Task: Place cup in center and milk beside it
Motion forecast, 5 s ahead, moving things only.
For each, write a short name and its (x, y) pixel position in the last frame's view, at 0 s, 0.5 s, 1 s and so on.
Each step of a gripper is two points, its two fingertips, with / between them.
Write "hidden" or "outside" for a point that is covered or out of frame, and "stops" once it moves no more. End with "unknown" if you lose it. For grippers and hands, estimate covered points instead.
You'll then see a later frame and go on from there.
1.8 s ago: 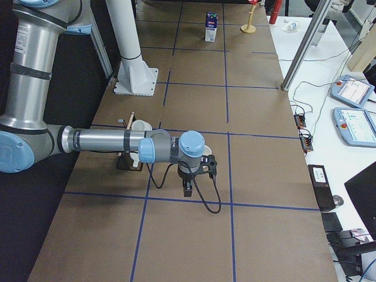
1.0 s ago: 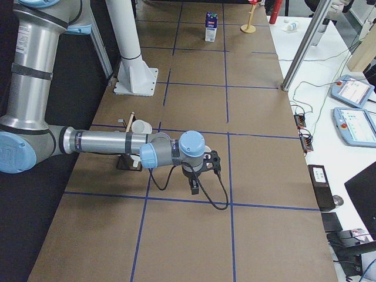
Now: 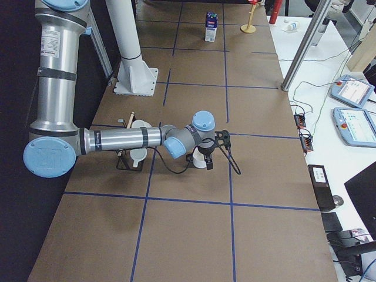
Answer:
white mug with dark handle: (201, 157) (201, 157) (202, 157) (210, 143) (218, 125) (219, 103) (219, 88) (217, 84) stops
robot's left gripper: outside/(202, 0) outside/(202, 0) outside/(202, 0) outside/(202, 0) outside/(202, 0) outside/(202, 0) outside/(202, 0) outside/(202, 0) outside/(202, 0) outside/(202, 0) outside
robot's right gripper: (206, 151)/(209, 167) (202, 155)/(206, 170) (203, 163)/(204, 168) (207, 160)/(207, 161) (221, 129)/(221, 130) (222, 99)/(222, 100) (220, 91)/(220, 91) (217, 89)/(217, 89) (217, 87)/(216, 91) (224, 77)/(222, 87) (236, 87)/(236, 98)

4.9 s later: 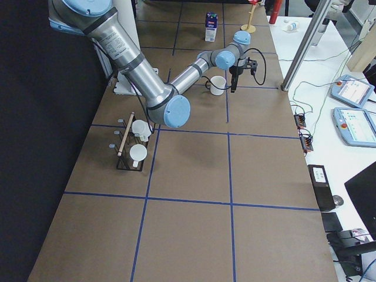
blue and white milk carton: (211, 27) (211, 27) (211, 27) (211, 27) (211, 27) (211, 27) (211, 27) (213, 28) (218, 30) (220, 41) (219, 53)
robot's left gripper: outside outside outside outside/(221, 1) (218, 6)/(217, 11) (214, 13)/(212, 18) (212, 16)/(210, 21) (213, 19)/(212, 22) (220, 19)/(219, 21) (221, 31)/(221, 34) (218, 49)/(219, 52)
robot's right gripper: (234, 82)/(233, 93) (242, 110)/(244, 124) (214, 152)/(219, 170) (195, 170)/(200, 188) (194, 170)/(199, 189) stops

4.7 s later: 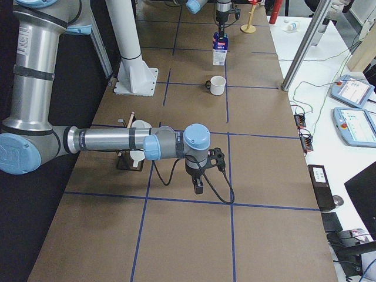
blue and white milk carton: (220, 49) (219, 57) (218, 64) (218, 69) stops
robot's left gripper: (220, 40)/(220, 43) (217, 55)/(217, 58) (218, 59)/(218, 63) (219, 58)/(219, 64) (222, 45)/(222, 53) (226, 22)/(223, 28) (223, 1)/(220, 7) outside/(206, 1) outside/(199, 1) stops

